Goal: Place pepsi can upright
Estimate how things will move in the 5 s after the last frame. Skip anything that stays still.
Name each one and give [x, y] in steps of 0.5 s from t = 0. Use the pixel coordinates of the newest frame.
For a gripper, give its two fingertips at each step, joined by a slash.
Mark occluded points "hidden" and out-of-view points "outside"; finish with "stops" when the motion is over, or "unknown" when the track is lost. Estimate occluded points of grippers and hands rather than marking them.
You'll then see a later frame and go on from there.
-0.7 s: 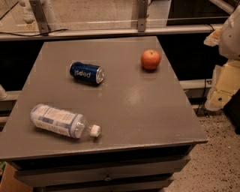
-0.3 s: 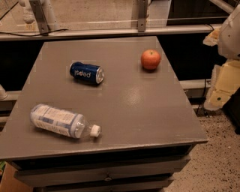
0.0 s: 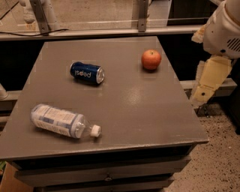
blue pepsi can: [87, 73] [87, 73] [87, 73] [87, 73] [87, 73] [87, 73] [87, 73] [87, 73] [89, 73] [92, 72] [92, 65]
robot gripper: [195, 103]/[194, 39] [160, 92]/[165, 37] [126, 87]/[136, 37] [117, 85]/[128, 37] [100, 82]/[111, 39] [82, 81]/[95, 42] [75, 84]/[87, 47] [69, 85]/[81, 52] [73, 81]/[82, 58] [79, 78]/[85, 61] [78, 69]/[86, 52]

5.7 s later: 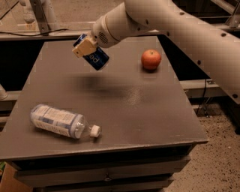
blue pepsi can: [91, 52] [96, 51] [99, 52] [102, 57] [104, 63] [105, 67] [106, 68] [106, 69] stops
robot gripper: [75, 54]/[85, 37] [82, 50]/[93, 34] [87, 52]/[98, 35] [91, 57]/[101, 40] [92, 64]/[102, 47] [94, 69]/[104, 52] [94, 70]/[106, 53] [94, 72]/[108, 53] [97, 83]/[112, 51] [100, 87]/[118, 51] [110, 88]/[130, 51]

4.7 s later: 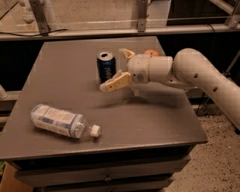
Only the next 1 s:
robot gripper: [102, 88]/[120, 51] [117, 90]/[139, 53] [139, 96]/[165, 58]

